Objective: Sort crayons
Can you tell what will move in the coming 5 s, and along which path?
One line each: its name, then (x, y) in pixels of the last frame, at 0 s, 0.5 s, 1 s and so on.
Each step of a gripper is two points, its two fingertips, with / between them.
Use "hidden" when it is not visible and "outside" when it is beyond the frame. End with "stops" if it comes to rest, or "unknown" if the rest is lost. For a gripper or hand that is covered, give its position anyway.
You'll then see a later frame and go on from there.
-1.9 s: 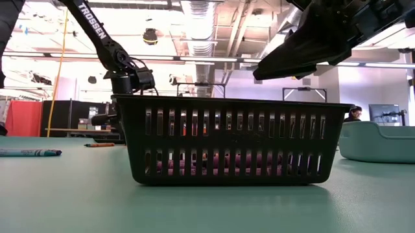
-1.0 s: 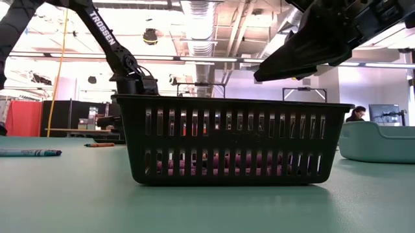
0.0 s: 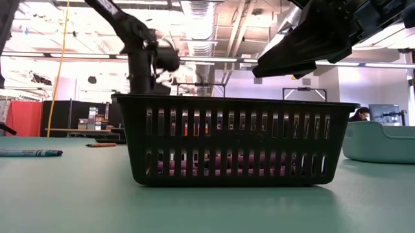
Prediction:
robot's left gripper: (144, 130)/(144, 130) (196, 98)/(196, 98) (206, 109)/(206, 110) (201, 105)/(202, 109) (193, 74)/(195, 77) (155, 29)/(154, 23) (137, 44)/(130, 33) (131, 74)/(122, 66) (130, 63)/(125, 60) (117, 76)/(113, 75) (115, 82)/(109, 80)
robot's right gripper: (261, 65)/(256, 72) (258, 62)/(253, 70) (263, 67)/(257, 74) (261, 65)/(256, 73) (263, 69)/(258, 76) (243, 52)/(240, 60) (371, 30)/(363, 46) outside outside/(406, 36) (242, 107)/(243, 107) (235, 138)/(236, 137)

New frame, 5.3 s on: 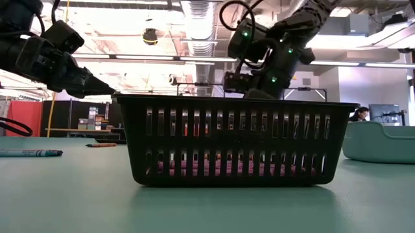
robot's left gripper: (113, 90)/(107, 88) (113, 91)/(107, 88) (108, 102)/(102, 101) (104, 109)/(99, 108) (109, 96)/(104, 91) (110, 96)/(104, 92) (110, 96)/(104, 92) (109, 99)/(103, 95) (93, 96)/(86, 87) (60, 122)/(53, 120) (52, 145)/(41, 147)
robot's right gripper: (236, 147)/(236, 146) (237, 152)/(238, 151) (250, 162)/(250, 162) (233, 138)/(233, 138) (212, 104)/(212, 104) (218, 105)/(218, 105) (216, 105)/(218, 105) (220, 104)/(221, 105) (269, 94)/(268, 96) (288, 79)/(284, 81) (285, 74)/(281, 77)

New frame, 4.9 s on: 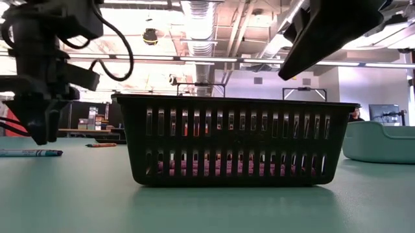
grey-blue crayon: hidden hidden (41, 151) (41, 151) (41, 151) (41, 151) (41, 151) (61, 134) (138, 55) (148, 4) (159, 1)
robot's left gripper: (52, 141)/(42, 143) (51, 148)/(39, 150) (56, 152)/(43, 154) (72, 138)/(60, 139) (62, 136)/(51, 139) (52, 149)/(39, 152) (43, 156)/(34, 157) (65, 144)/(63, 144) (153, 31)/(152, 30) outside outside
robot's right gripper: (287, 73)/(283, 76) (283, 75)/(280, 78) (282, 74)/(279, 77) (283, 75)/(280, 78) (283, 75)/(280, 78) (284, 75)/(280, 78) (284, 75)/(280, 78) (274, 67)/(271, 71) outside outside/(179, 3) outside/(175, 13)

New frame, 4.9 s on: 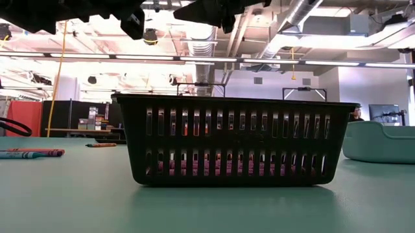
grey-blue crayon: (156, 1) (169, 1) hidden hidden (289, 59) (358, 100) (390, 116) hidden hidden hidden hidden
robot's left gripper: outside outside outside (180, 11)/(174, 2) (150, 102)/(140, 95) (156, 121)/(147, 117) (156, 121)/(147, 117) (155, 121)/(147, 117) (145, 131)/(136, 128) (150, 113)/(148, 117) (107, 120)/(115, 121)
robot's right gripper: outside/(176, 14) outside/(175, 12) (171, 1)/(173, 6) (181, 16)/(181, 17) (301, 74)/(300, 75) (393, 121)/(392, 120) (408, 120)/(407, 119) (409, 121)/(403, 118) outside (355, 58)/(352, 59) (312, 89)/(309, 85)

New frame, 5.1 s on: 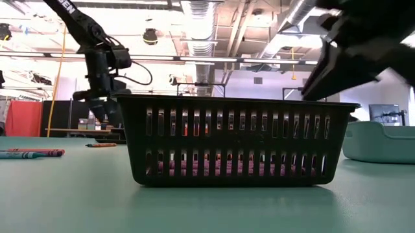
orange crayon: (101, 145) (101, 145) (101, 145) (101, 145) (103, 145) (114, 146) (122, 147) (125, 147) (128, 148) stops
dark grey crayon: hidden hidden hidden hidden (95, 145) (95, 145) (98, 145) (104, 145) (109, 144) (112, 141) (164, 109)
robot's left gripper: (103, 122)/(111, 122) (104, 136)/(111, 138) (98, 138)/(102, 140) (99, 138)/(103, 141) (98, 139)/(102, 142) (98, 143)/(101, 146) (100, 137)/(105, 139) (97, 143)/(101, 145) (103, 146)/(103, 146) (103, 145)/(103, 145) (154, 112)/(154, 112)
robot's right gripper: (304, 99)/(302, 94) (292, 105)/(290, 100) (290, 104)/(288, 99) (291, 104)/(289, 99) (293, 106)/(290, 101) (297, 107)/(294, 102) (297, 108)/(294, 102) (297, 107)/(294, 102) (297, 107)/(294, 102) (304, 102)/(301, 97) (304, 77)/(301, 72)

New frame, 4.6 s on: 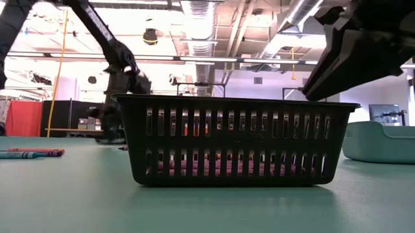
dark grey crayon: (112, 140) (177, 102) (217, 84) (213, 95) hidden hidden hidden hidden hidden hidden hidden
robot's left gripper: (109, 140)/(109, 140) (171, 103)/(171, 103) (233, 71)/(233, 71) (215, 102)/(216, 102) (220, 122)/(224, 122) (221, 132)/(224, 131) (227, 144)/(230, 144) (213, 151)/(218, 152) (204, 156)/(207, 158) (204, 158)/(204, 158) (244, 134)/(244, 133)
robot's right gripper: (307, 98)/(303, 93) (301, 67)/(299, 62) (321, 12)/(318, 8) (315, 17)/(313, 13) (305, 36)/(303, 32) (306, 38)/(303, 34) stops

